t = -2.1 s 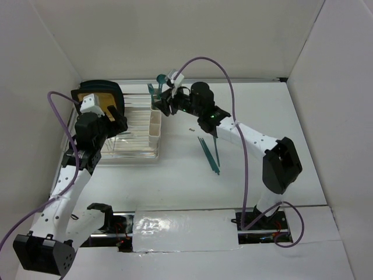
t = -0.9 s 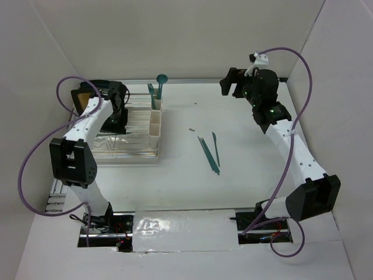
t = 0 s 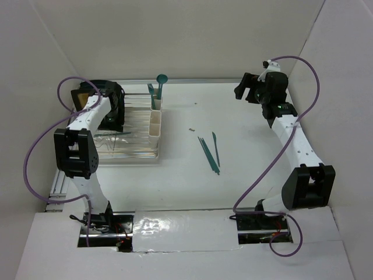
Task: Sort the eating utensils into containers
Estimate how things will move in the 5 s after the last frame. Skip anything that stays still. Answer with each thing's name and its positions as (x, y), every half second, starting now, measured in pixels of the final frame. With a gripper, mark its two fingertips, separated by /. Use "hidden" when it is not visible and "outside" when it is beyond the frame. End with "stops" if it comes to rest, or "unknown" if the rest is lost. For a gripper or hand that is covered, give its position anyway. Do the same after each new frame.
teal plastic knife: (114, 134) (114, 134) (114, 134) (114, 134) (114, 134) (114, 133) (112, 129) (112, 121) (120, 99) (153, 64) (169, 92)
robot's left gripper: (121, 132)/(122, 123) (123, 132)/(124, 123) (123, 137)/(124, 128) (122, 138)/(123, 129) (123, 137)/(124, 131) (124, 134)/(124, 132) (122, 131)/(122, 129) (123, 123)/(123, 121) (131, 99)/(132, 98) (151, 85)/(152, 85) (160, 108)/(161, 109)
robot's right gripper: (236, 89)/(253, 92) (236, 90)/(253, 93) (235, 91)/(252, 94) (235, 91)/(252, 94) (236, 91)/(252, 94) (236, 92)/(252, 95) (236, 92)/(252, 96) (235, 94)/(252, 97) (235, 94)/(251, 97) (237, 95)/(254, 99) (242, 98)/(258, 102)

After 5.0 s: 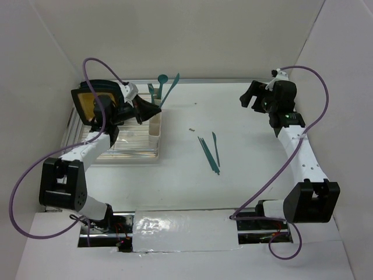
teal plastic knife: (169, 91) (170, 97) (170, 99) (168, 99) (163, 99) (161, 98) (161, 98) (161, 98) (161, 98) (160, 99) (159, 101)
robot's right gripper: (241, 98)/(258, 102) (239, 98)/(255, 102) (199, 105)/(212, 104) (177, 86)/(191, 85) (161, 98)/(175, 95) (166, 98)/(180, 96) (168, 95)/(183, 94) (162, 89)/(175, 82) (154, 97)/(166, 90) (158, 90)/(158, 90) (157, 93)/(157, 93)

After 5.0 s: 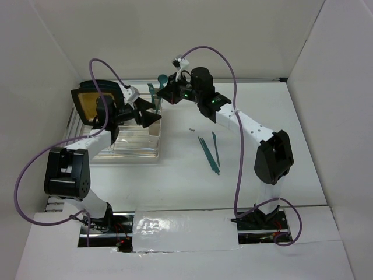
teal plastic knife: (159, 101) (159, 109) stops
teal plastic knife: (216, 149) (216, 149) (216, 149) (216, 149) (216, 149) (216, 149) (216, 145) (211, 143) (191, 116) (182, 120) (174, 116)
robot's left gripper: (155, 105)/(161, 116) (145, 96)/(153, 109) (139, 97)/(148, 110) (130, 94)/(142, 105) (119, 112)/(135, 122) (117, 125)/(133, 133) (117, 126)/(134, 134) (124, 120)/(138, 128) (150, 113)/(161, 117) (168, 109)/(179, 113) (183, 109)/(183, 109)
robot's right gripper: (157, 93)/(157, 93) (155, 105)/(156, 104) (150, 101)/(164, 93) (208, 101)/(224, 102) (216, 141)/(225, 141) (216, 149)/(222, 149) (218, 151)/(219, 151) (212, 144)/(212, 144) (193, 122)/(193, 122) (180, 121)/(180, 121) (175, 120)/(185, 114)

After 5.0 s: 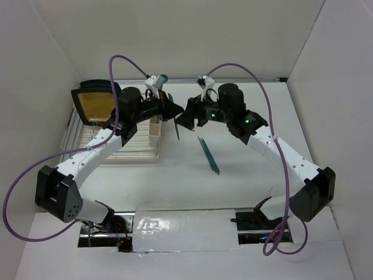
teal plastic knife: (174, 116) (153, 99) (154, 105) (160, 109) stops
teal chopstick: (211, 155) (211, 155) (211, 155) (211, 155) (211, 155) (212, 155) (211, 153) (201, 133) (194, 123) (187, 117) (160, 105)
teal chopstick: (210, 157) (210, 157) (210, 157) (210, 157) (210, 157) (204, 160) (196, 162) stops
teal chopstick: (208, 155) (208, 155) (208, 155) (208, 155) (208, 155) (199, 159) (189, 161) stops
teal chopstick: (206, 153) (206, 153) (206, 153) (206, 153) (206, 153) (194, 157) (187, 159) stops
robot's left gripper: (183, 109)/(183, 109) (162, 89)/(162, 89) (165, 97)/(165, 97) (160, 95)/(169, 107) (141, 85)/(156, 99) (135, 103)/(150, 116) (137, 105)/(152, 118) (162, 112)/(175, 116) (182, 110)/(195, 111) (196, 106)/(196, 106) (165, 80)/(165, 80)
robot's right gripper: (175, 120)/(185, 114) (202, 117)/(220, 115) (205, 132)/(224, 133) (207, 137)/(225, 138) (210, 151)/(221, 151) (211, 155)/(218, 154) (212, 153)/(212, 153) (200, 125)/(200, 125) (193, 125)/(193, 125) (191, 122)/(204, 119) (214, 115)/(230, 116)

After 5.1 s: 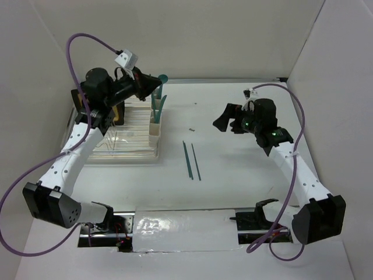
teal plastic knife: (161, 109) (155, 114) (158, 121) (162, 122) stops
teal plastic knife: (160, 110) (154, 115) (157, 121) (162, 122) stops
teal chopstick: (154, 102) (152, 116) (152, 117) (155, 120) (158, 122) stops
teal chopstick: (196, 162) (196, 162) (196, 162) (196, 162) (196, 162) (196, 162) (197, 160) (194, 131) (192, 128) (187, 125) (175, 116)
robot's left gripper: (162, 81)/(162, 81) (161, 106)/(161, 106) (162, 107)/(162, 107) (158, 106)/(166, 121) (145, 85)/(158, 104) (137, 96)/(152, 113) (137, 101)/(151, 116) (164, 95)/(176, 103) (181, 99)/(195, 102) (194, 100)/(194, 100) (183, 92)/(183, 92)
robot's right gripper: (214, 123)/(229, 124) (201, 142)/(217, 142) (194, 147)/(211, 146) (191, 148)/(207, 147) (189, 149)/(200, 148) (194, 156)/(198, 155) (197, 154)/(197, 154) (195, 119)/(195, 119) (193, 118)/(193, 118) (188, 119)/(188, 119) (193, 110)/(209, 107)

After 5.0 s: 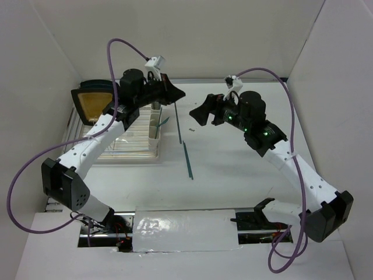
teal chopstick: (177, 117) (147, 103) (144, 112) (148, 116) (154, 119) stops
robot's left gripper: (185, 93)/(185, 93) (154, 82)/(154, 82) (154, 94)/(154, 94) (156, 99)/(156, 99) (152, 94)/(160, 103) (139, 86)/(150, 97) (134, 95)/(146, 105) (134, 97)/(146, 107) (136, 99)/(147, 108) (137, 101)/(148, 110) (138, 104)/(148, 113)
robot's right gripper: (191, 111)/(207, 108) (198, 114)/(214, 112) (196, 121)/(212, 120) (197, 128)/(214, 128) (185, 145)/(201, 143) (185, 156)/(193, 154) (189, 156)/(189, 156) (191, 158)/(196, 157) (194, 159)/(196, 158) stops

